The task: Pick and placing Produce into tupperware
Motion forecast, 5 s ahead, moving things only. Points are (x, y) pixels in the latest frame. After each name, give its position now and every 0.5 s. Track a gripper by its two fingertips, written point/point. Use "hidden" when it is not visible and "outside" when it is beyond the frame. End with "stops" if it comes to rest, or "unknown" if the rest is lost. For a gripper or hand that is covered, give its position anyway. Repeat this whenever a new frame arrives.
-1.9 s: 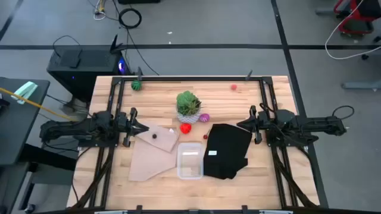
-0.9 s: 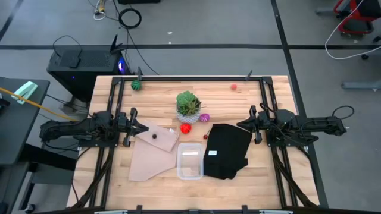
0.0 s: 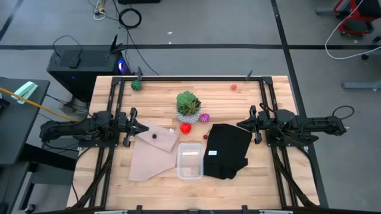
robot's left gripper: (149, 129)/(149, 130) (149, 129)/(149, 130) (149, 128)/(149, 130) (149, 129)/(149, 130) (148, 127)/(148, 128) (118, 113)/(118, 114) (113, 109)/(113, 110) (106, 105)/(106, 105) (106, 104)/(105, 105) (91, 100)/(91, 102) (92, 82)/(92, 83)
robot's right gripper: (237, 124)/(236, 124) (237, 124)/(237, 124) (237, 124)/(236, 124) (237, 124)/(236, 124) (237, 124)/(236, 124) (237, 124)/(236, 124) (237, 124)/(236, 124) (237, 124)/(237, 123) (255, 94)/(255, 94) (263, 81)/(262, 81) (266, 57)/(266, 57)

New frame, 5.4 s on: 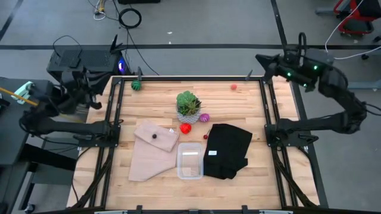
robot's left gripper: (112, 72)/(113, 74) (116, 59)/(118, 61) (119, 79)/(122, 81) (120, 82)/(126, 84) (128, 80)/(137, 84) (128, 80)/(139, 87) (130, 80)/(139, 90) (132, 77)/(141, 86) (130, 76)/(140, 84) (132, 82)/(142, 89) (134, 82)/(143, 89)
robot's right gripper: (255, 56)/(256, 56) (255, 62)/(256, 62) (251, 66)/(252, 66) (251, 67)/(251, 66) (251, 67)/(251, 66) (251, 67)/(251, 66) (250, 67)/(251, 67) (248, 68)/(248, 67) (245, 69)/(245, 68) stops

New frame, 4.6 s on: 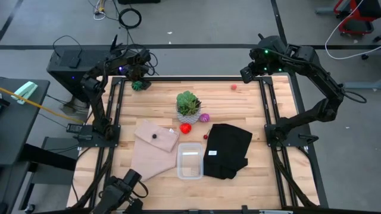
green striped toy watermelon: (137, 86) (139, 86) (139, 86) (141, 87) (145, 89) (146, 88) (151, 83) (170, 80) (192, 101) (204, 137) hidden
robot's left gripper: (133, 81)/(142, 89) (134, 82)/(144, 89) (136, 82)/(146, 89) (137, 87)/(146, 94) (141, 88)/(149, 95) (143, 89)/(150, 95) (149, 85)/(156, 89) (173, 80)/(178, 87) (193, 101)/(196, 112) (204, 135)/(207, 145) (197, 147)/(204, 156)

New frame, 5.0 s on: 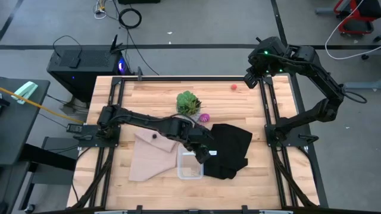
robot's left gripper: (197, 147)/(204, 156) (189, 160)/(198, 167) (190, 159)/(192, 171) (189, 159)/(190, 171) (188, 160)/(188, 172) (188, 159)/(189, 171) (188, 159)/(189, 172) (188, 158)/(189, 170) (201, 147)/(203, 160) (239, 136)/(243, 148) (238, 118)/(238, 125)
robot's right gripper: (247, 71)/(247, 71) (247, 72)/(247, 71) (247, 72)/(247, 72) (246, 73)/(247, 72) (246, 73)/(247, 72) (246, 73)/(247, 72) (246, 73)/(247, 72) (246, 73)/(247, 72) (246, 73)/(247, 72) (252, 73)/(252, 73) (259, 69)/(259, 68)

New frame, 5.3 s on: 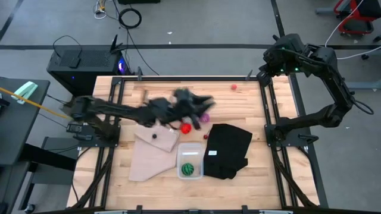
robot's left gripper: (210, 95)/(213, 100) (163, 92)/(167, 96) (155, 98)/(159, 103) stops
robot's right gripper: (259, 69)/(260, 69) (245, 74)/(246, 73) (232, 83)/(238, 81) (230, 81)/(240, 81) (229, 84)/(239, 85) (228, 86)/(238, 87) (229, 86)/(237, 86) (229, 86)/(237, 87) (230, 86)/(235, 87) (231, 87)/(234, 87) (230, 84)/(233, 84)

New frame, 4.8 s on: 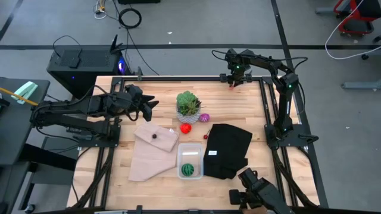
small pink toy fruit: (232, 87) (229, 81) (210, 84) (190, 100) (170, 117) (175, 129) (181, 142) hidden hidden hidden hidden
robot's left gripper: (154, 97)/(159, 101) (154, 97)/(159, 101) (154, 97)/(159, 101) (155, 99)/(159, 103) (147, 99)/(151, 104) (143, 98)/(146, 103) stops
robot's right gripper: (229, 87)/(233, 87) (228, 79)/(231, 79) (210, 84)/(213, 84) (184, 98)/(185, 98) (172, 116)/(173, 115) (172, 131)/(173, 128) (185, 144)/(185, 140) (193, 153)/(192, 149) stops

